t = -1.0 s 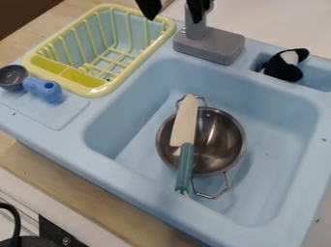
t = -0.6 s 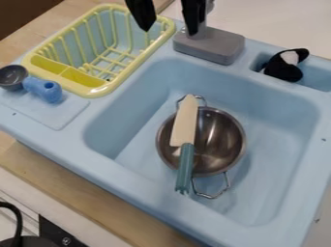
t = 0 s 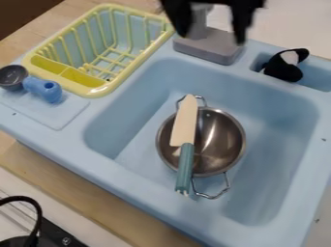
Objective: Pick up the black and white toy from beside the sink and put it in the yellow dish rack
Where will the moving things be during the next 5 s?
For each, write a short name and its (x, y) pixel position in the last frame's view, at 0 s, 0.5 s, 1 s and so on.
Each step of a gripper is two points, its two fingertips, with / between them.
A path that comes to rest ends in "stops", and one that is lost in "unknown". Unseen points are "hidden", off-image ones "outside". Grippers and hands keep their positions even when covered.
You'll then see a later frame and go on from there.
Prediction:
black and white plush toy: (283, 66) (283, 66) (283, 66) (283, 66) (280, 66) (273, 61) (269, 49) (185, 45) (118, 33) (87, 23) (89, 27)
black robot gripper: (183, 36)/(240, 44) (232, 55)/(287, 62) (250, 62)/(304, 68) (262, 68)/(311, 74) (265, 72)/(299, 78) (266, 71)/(283, 74) (259, 55)/(280, 58) (176, 52)/(195, 53) (109, 39)/(127, 37) (78, 28)/(96, 25) (82, 33)/(99, 29)

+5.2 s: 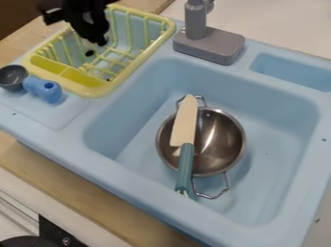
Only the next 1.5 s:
black and white plush toy: (92, 30) (106, 53) (115, 60) (117, 62)
black robot gripper: (85, 37)/(101, 32) (87, 51)/(118, 41) (87, 48)/(127, 33) (92, 44)/(138, 32)

